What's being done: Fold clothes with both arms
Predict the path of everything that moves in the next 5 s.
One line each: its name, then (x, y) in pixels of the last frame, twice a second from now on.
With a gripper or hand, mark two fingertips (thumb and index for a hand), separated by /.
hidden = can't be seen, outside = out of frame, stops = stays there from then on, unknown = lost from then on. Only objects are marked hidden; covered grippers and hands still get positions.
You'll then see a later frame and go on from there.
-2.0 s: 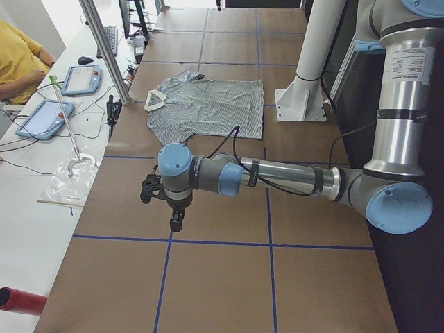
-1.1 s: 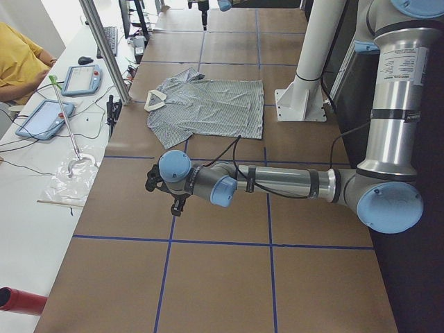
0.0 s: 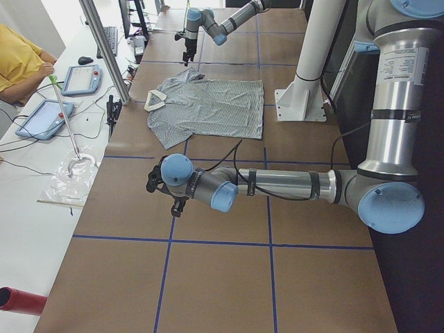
hand on the left: (51, 65)/(54, 69) (50, 65)/(54, 69) (49, 65)/(53, 69) (49, 65)/(53, 69) (49, 65)/(53, 69) (49, 65)/(53, 69) (49, 65)/(53, 69) (48, 65)/(53, 69) (42, 71)/(47, 74) (30, 88)/(35, 92) (23, 99)/(27, 104)
hand on the right: outside outside outside outside outside outside outside (32, 54)/(28, 49) (15, 24)/(13, 17) (16, 16)/(12, 9) (17, 13)/(11, 6)
robot's left gripper: (180, 210)/(189, 188) (181, 210)/(189, 188) (182, 211)/(190, 189) (182, 211)/(190, 189) (182, 210)/(190, 187) (178, 205)/(187, 183) (164, 174)/(172, 155) (159, 155)/(163, 139) (163, 150)/(166, 138) (165, 152)/(167, 142) (165, 145)/(165, 144)
robot's right gripper: (187, 68)/(192, 63) (190, 71)/(194, 67) (191, 71)/(192, 69) (189, 70)/(189, 70) (180, 78)/(180, 78) (179, 91)/(181, 89) (177, 87)/(182, 82) (187, 80)/(192, 75) (189, 77)/(193, 72) stops

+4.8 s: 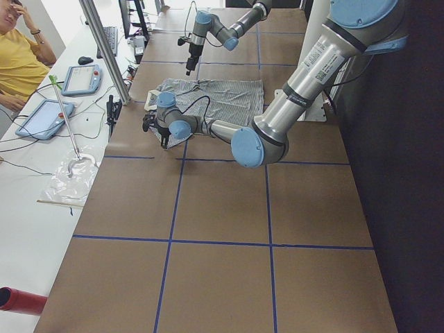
hand on the right: (17, 11)/(11, 5) (17, 16)/(12, 9) (17, 21)/(13, 14) (17, 24)/(14, 17) stops
robot's left gripper: (165, 149)/(166, 144) (165, 143)/(165, 143) (164, 150)/(164, 147) (164, 151)/(165, 144) (166, 150)/(167, 144) (167, 145)/(167, 144) (170, 118)/(170, 118) (177, 109)/(177, 109) (175, 104)/(175, 99) (189, 102)/(190, 92) (200, 111)/(201, 101)
robot's right gripper: (188, 76)/(192, 71) (187, 75)/(192, 70) (187, 74)/(191, 70) (186, 75)/(191, 70) (186, 75)/(191, 70) (187, 75)/(192, 70) (187, 74)/(192, 69) (185, 71)/(190, 67) (185, 70)/(190, 66) (208, 73)/(214, 69) (246, 79)/(252, 74)

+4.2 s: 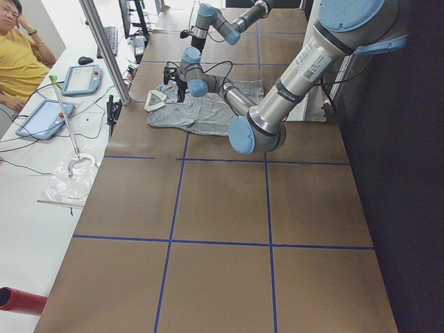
striped polo shirt: (207, 108) (207, 108) (207, 108) (207, 108) (207, 108) (207, 108) (207, 107) (207, 107) (211, 106) (216, 105) (220, 104)
hand on the right: (16, 25)/(13, 17) (16, 25)/(13, 17) (16, 25)/(13, 17) (16, 25)/(13, 17) (16, 24)/(13, 16) (16, 23)/(14, 15) (16, 21)/(14, 13) (17, 15)/(13, 8) (16, 13)/(11, 6) (15, 12)/(9, 5) (13, 12)/(7, 4)
robot's left gripper: (179, 103)/(179, 93) (196, 105)/(197, 95) (202, 116)/(203, 105) (206, 119)/(207, 108) (207, 119)/(208, 107) (210, 121)/(211, 110) (233, 132)/(233, 122) (254, 142)/(253, 133) (258, 141)/(257, 134) (258, 137)/(258, 136) (272, 128)/(272, 128)
robot's right gripper: (189, 70)/(195, 66) (226, 76)/(233, 72) (255, 82)/(261, 77) (258, 84)/(264, 79) (259, 85)/(263, 81) (260, 82)/(261, 82) (260, 80)/(261, 80) (261, 79)/(261, 79) (260, 79)/(261, 79) (260, 79)/(261, 79) (267, 75)/(267, 75)

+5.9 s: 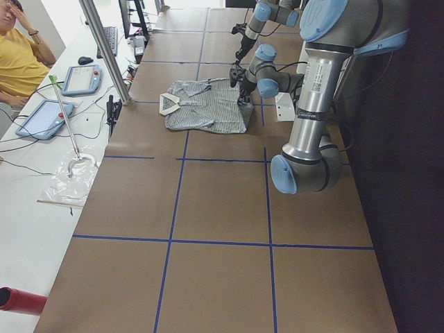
striped polo shirt: (209, 105) (202, 105) (196, 106) (194, 106) (193, 107) (192, 107) (192, 107) (192, 107) (192, 107) (209, 100) (229, 92)
hand on the right: (12, 14)/(7, 6) (9, 17)/(4, 9) (6, 20)/(1, 13) (6, 20)/(2, 13) (7, 20)/(3, 14) (8, 20)/(5, 14) (10, 20)/(6, 16) (10, 21)/(6, 16) stops
robot's left gripper: (242, 102)/(242, 102) (193, 111)/(193, 111) (167, 126)/(167, 126) (162, 132)/(162, 131) (160, 132)/(161, 127) (160, 131)/(161, 125) (160, 132)/(161, 125) (159, 131)/(160, 125) (159, 131)/(160, 125) (159, 131)/(160, 124) (160, 127)/(161, 121)
robot's right gripper: (239, 63)/(239, 63) (205, 66)/(206, 66) (182, 74)/(182, 74) (176, 76)/(176, 76) (174, 76)/(177, 75) (184, 75)/(192, 71) (202, 74)/(210, 71) (211, 79)/(218, 76) (214, 82)/(217, 80) (223, 76)/(224, 76) (259, 66)/(259, 66)

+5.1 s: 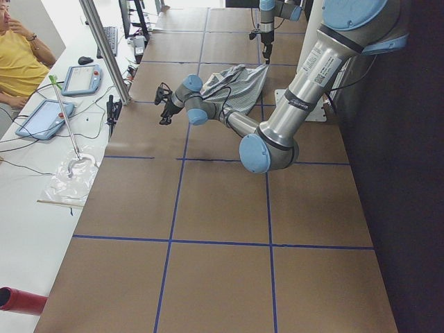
striped polo shirt: (233, 90) (237, 91) (237, 91) (237, 91) (237, 91) (234, 94) (229, 100) (223, 106) (218, 110) (212, 113) (206, 116)
robot's left gripper: (161, 124)/(162, 118) (187, 115)/(188, 106) (214, 113)/(212, 102) (233, 117)/(230, 107) (240, 122)/(236, 112) (242, 124)/(239, 116) (237, 121)/(237, 121) (212, 126)/(212, 126) (170, 125)/(170, 124) (151, 128)/(151, 121) (154, 128)/(154, 120)
robot's right gripper: (267, 64)/(267, 64) (264, 63)/(267, 60) (239, 61)/(245, 57) (228, 59)/(234, 55) (227, 61)/(233, 56) (226, 61)/(232, 57) (226, 61)/(232, 57) (225, 60)/(231, 57) (223, 60)/(229, 57) (219, 69)/(225, 66) (223, 89)/(229, 82)

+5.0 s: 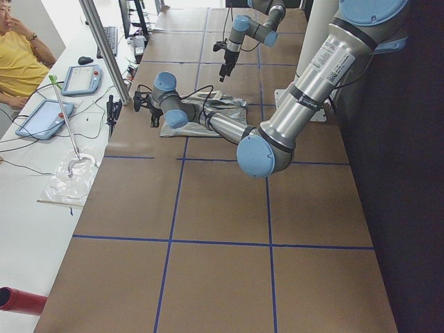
hand on the left: (24, 98)/(28, 102) (24, 98)/(28, 102) (24, 98)/(28, 102) (24, 98)/(28, 102) (24, 98)/(28, 102) (24, 98)/(28, 102) (24, 98)/(28, 102) (24, 98)/(28, 102) (23, 95)/(27, 99) (15, 79)/(19, 83) (6, 64)/(11, 67)
hand on the right: (9, 24)/(6, 19) (13, 24)/(10, 19) (17, 24)/(14, 18) stops
robot's right gripper: (223, 87)/(229, 81) (226, 105)/(231, 96) (228, 110)/(232, 99) (231, 109)/(233, 98) (233, 96)/(235, 85) (233, 88)/(234, 78) (228, 92)/(234, 85) (228, 99)/(236, 94) (231, 101)/(239, 96) (233, 102)/(240, 97) (236, 101)/(237, 100)

